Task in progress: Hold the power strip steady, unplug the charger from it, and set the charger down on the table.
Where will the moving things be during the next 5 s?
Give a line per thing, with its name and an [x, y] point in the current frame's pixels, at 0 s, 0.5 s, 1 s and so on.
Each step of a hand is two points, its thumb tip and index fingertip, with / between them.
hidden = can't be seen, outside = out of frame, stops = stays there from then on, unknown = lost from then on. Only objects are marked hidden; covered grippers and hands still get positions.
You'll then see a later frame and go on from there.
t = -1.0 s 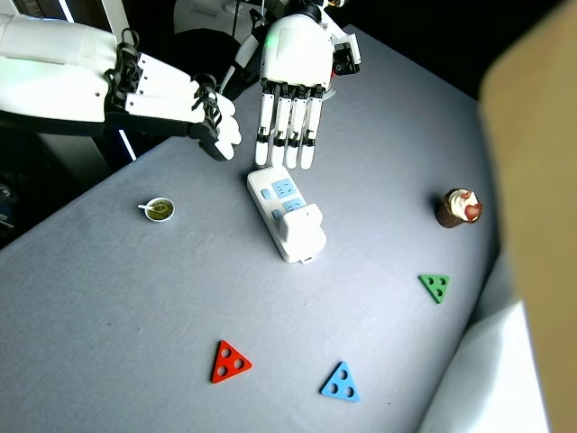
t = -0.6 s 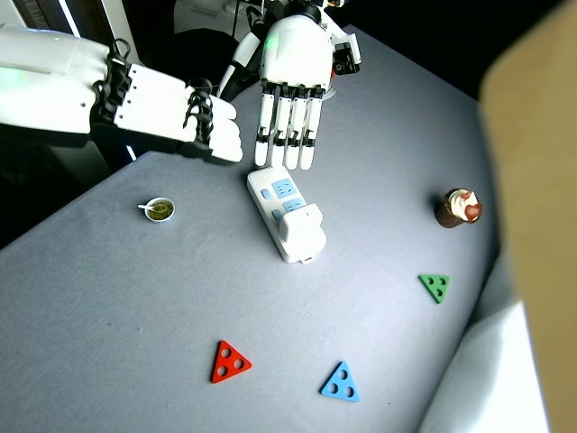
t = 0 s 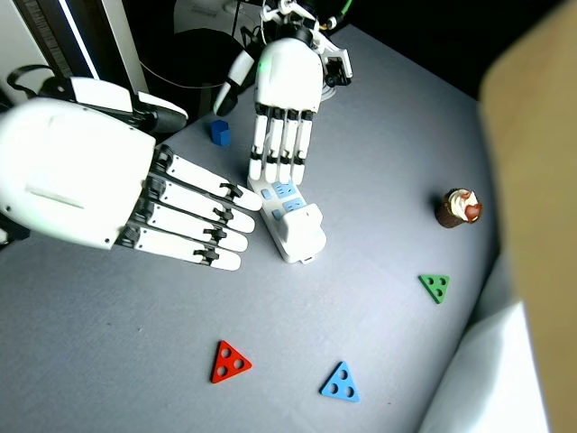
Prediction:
left robot hand: [184, 119]/[259, 204] [234, 145]/[311, 214] [260, 159]/[334, 218] [286, 172]/[357, 221] [287, 181]/[352, 231] [289, 189]/[347, 240] [289, 194]/[344, 243] [289, 199]/[341, 247] [291, 204]/[340, 251] [288, 214]/[319, 238] [290, 212]/[322, 235]
right robot hand: [219, 113]/[255, 178] [213, 125]/[251, 181] [212, 129]/[252, 181] stops

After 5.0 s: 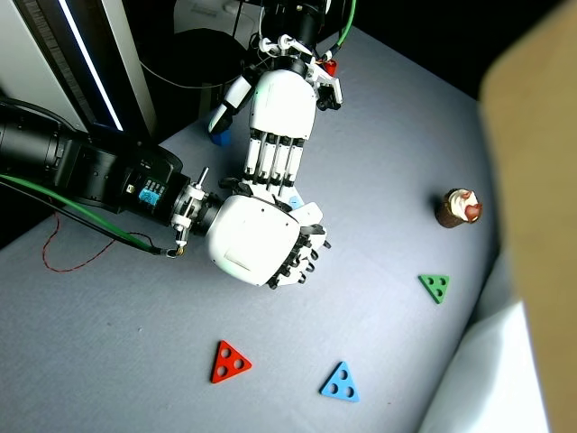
white charger: [302, 220] [310, 218] [323, 222] [316, 229] [294, 226] [265, 223] [249, 227] [245, 226] [242, 220] stops
left robot hand: [290, 212]/[322, 235] [298, 209]/[329, 233] [308, 213]/[342, 237] [299, 221]/[336, 244] [278, 218]/[318, 232] [249, 221]/[287, 222] [231, 234]/[270, 228] [224, 225]/[277, 219] [209, 191]/[276, 187] [179, 165]/[262, 165] [154, 131]/[249, 133]
right robot hand: [213, 133]/[249, 184] [215, 136]/[252, 184] [210, 135]/[252, 188] [210, 135]/[252, 191] [210, 135]/[252, 192] [210, 135]/[252, 192] [210, 135]/[252, 192] [210, 135]/[252, 192] [209, 135]/[253, 192] [212, 129]/[257, 191] [223, 113]/[273, 189]

